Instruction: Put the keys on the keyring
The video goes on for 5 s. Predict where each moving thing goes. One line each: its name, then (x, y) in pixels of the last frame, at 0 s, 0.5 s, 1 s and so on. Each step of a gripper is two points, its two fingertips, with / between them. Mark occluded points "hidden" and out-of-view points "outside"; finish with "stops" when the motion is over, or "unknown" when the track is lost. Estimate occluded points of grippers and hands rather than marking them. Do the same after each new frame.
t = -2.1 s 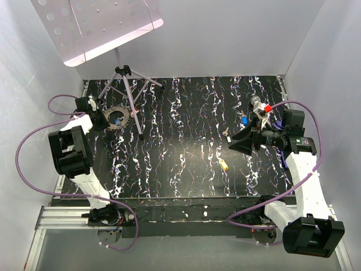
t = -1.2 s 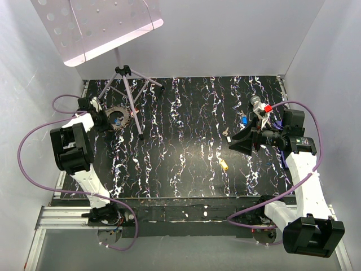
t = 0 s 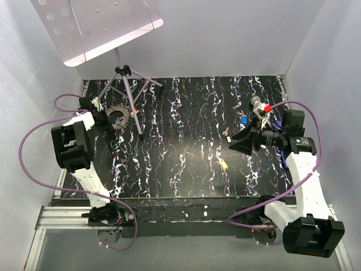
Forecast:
large metal keyring disc with tagged keys: (118, 117) (111, 126) (130, 121) (172, 149) (185, 159) (191, 163) (193, 166) (189, 164) (187, 162) (188, 162) (190, 164)
robot's left gripper: (112, 128)/(113, 128) (102, 116)/(103, 116) (119, 118)/(120, 118) (166, 137)/(167, 138) (189, 145)/(189, 146) (191, 152)/(191, 153) (194, 154)/(194, 155) stops
robot's right gripper: (229, 145)/(232, 137) (229, 146)/(232, 137) (229, 151)/(230, 141) (227, 157)/(227, 144) (216, 152)/(213, 140) (211, 158)/(207, 148) (200, 160)/(198, 149) (195, 153)/(194, 149) (196, 158)/(196, 153) (195, 156)/(194, 151) (194, 157)/(193, 154)

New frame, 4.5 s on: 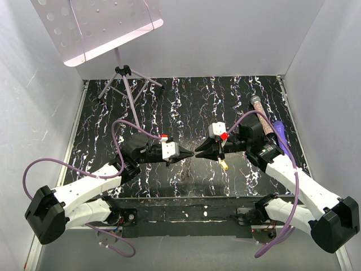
large metal keyring disc with tagged keys: (188, 162) (190, 164) (192, 166) (193, 169) (191, 171) (190, 171) (191, 172) (192, 173) (193, 173) (195, 173) (196, 173)
robot's left gripper: (194, 154)/(194, 155) (194, 154)/(194, 155) (194, 154)/(194, 155) (194, 155)/(194, 157) (194, 160)/(194, 161) (194, 160)/(194, 162) (194, 160)/(194, 163) (194, 159)/(194, 164) (195, 160)/(195, 164) (196, 162)/(196, 165) (196, 163)/(196, 164)
robot's right gripper: (195, 156)/(194, 151) (194, 157)/(193, 154) (193, 157)/(193, 156) (193, 158)/(193, 158) (194, 161)/(194, 161) (194, 162)/(194, 162) (196, 164)/(196, 164) stops

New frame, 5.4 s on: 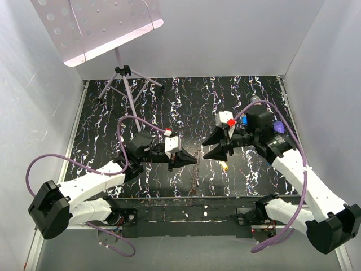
large metal keyring disc with tagged keys: (196, 171) (193, 170) (194, 170) (193, 171) (190, 168) (190, 167) (190, 167) (191, 166) stops
robot's left gripper: (197, 161)/(197, 162) (196, 160)/(196, 161) (194, 160)/(194, 161) (193, 162)/(193, 163) (192, 158)/(192, 159) (191, 156)/(191, 157) (191, 155)/(191, 156) (190, 155)/(191, 156) (190, 155)/(190, 156) (190, 155)/(191, 158) (184, 150)/(186, 161)
robot's right gripper: (203, 157)/(202, 145) (216, 163)/(215, 147) (219, 165)/(220, 153) (220, 164)/(218, 151) (212, 169)/(209, 154) (197, 158)/(196, 151) (193, 158)/(192, 154) (191, 157)/(190, 156) (190, 156)/(190, 156) (191, 157)/(191, 157) (196, 159)/(196, 159)

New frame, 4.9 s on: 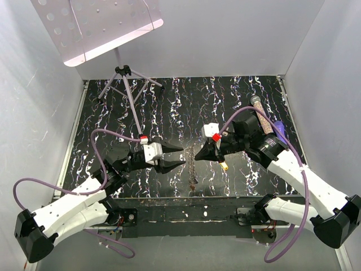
robot's left gripper: (184, 149)/(186, 160) (191, 154)/(192, 162) (194, 155)/(195, 161) (195, 156)/(196, 160) (196, 157)/(196, 158) (192, 157)/(192, 158) (188, 153)/(188, 154) stops
robot's right gripper: (194, 158)/(194, 158) (197, 160)/(197, 160) (197, 159)/(197, 159) (196, 158)/(196, 158) (196, 158)/(196, 158) (195, 158)/(194, 149) (194, 159)/(193, 147) (193, 155)/(192, 152) (191, 153)/(191, 150) stops

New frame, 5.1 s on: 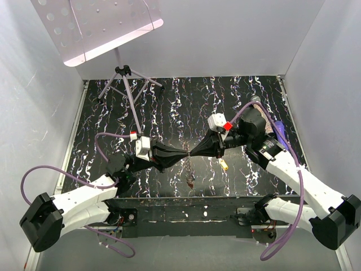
large metal keyring disc with tagged keys: (188, 164) (190, 167) (190, 169) (191, 170) (192, 171) (192, 169) (191, 167) (189, 167) (186, 165) (189, 164) (191, 165)
robot's left gripper: (188, 152)/(188, 153) (188, 157)/(188, 158) (191, 159)/(191, 160) (192, 159)/(192, 160) (193, 158)/(193, 160) (191, 157)/(191, 158) (190, 155)/(190, 156) (189, 154)/(189, 155) (187, 152)/(187, 153) (188, 151)/(188, 153) (190, 152)/(190, 154)
robot's right gripper: (189, 153)/(189, 153) (197, 165)/(194, 154) (200, 166)/(199, 153) (201, 166)/(199, 158) (198, 163)/(197, 159) (196, 161)/(195, 158) (195, 158)/(194, 154) (202, 149)/(202, 143) (208, 152)/(208, 146) (207, 156)/(206, 150) (199, 159)/(197, 153)

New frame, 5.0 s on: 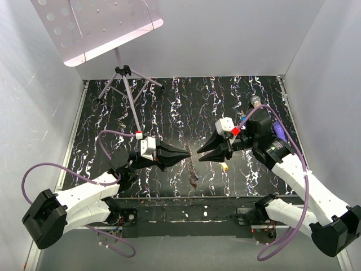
large metal keyring disc with tagged keys: (191, 165) (192, 163) (191, 161) (195, 163) (198, 165) (200, 166) (202, 164) (201, 165) (201, 166) (199, 167) (195, 167)
robot's left gripper: (190, 152)/(190, 153) (191, 150)/(191, 152) (191, 148)/(191, 149) (186, 144)/(187, 152) (182, 138)/(185, 155) (194, 148)/(195, 161) (199, 150)/(201, 159) (201, 150)/(202, 156) (203, 153)/(203, 157) (203, 154)/(203, 156) (192, 157)/(192, 158)
robot's right gripper: (198, 159)/(197, 152) (193, 154)/(193, 151) (192, 152)/(192, 152) (193, 152)/(193, 152) (201, 155)/(201, 155) (203, 157)/(203, 157) (203, 157)/(203, 157) (203, 157)/(203, 157) (203, 157)/(203, 157) (203, 158)/(203, 156) (202, 163)/(199, 153)

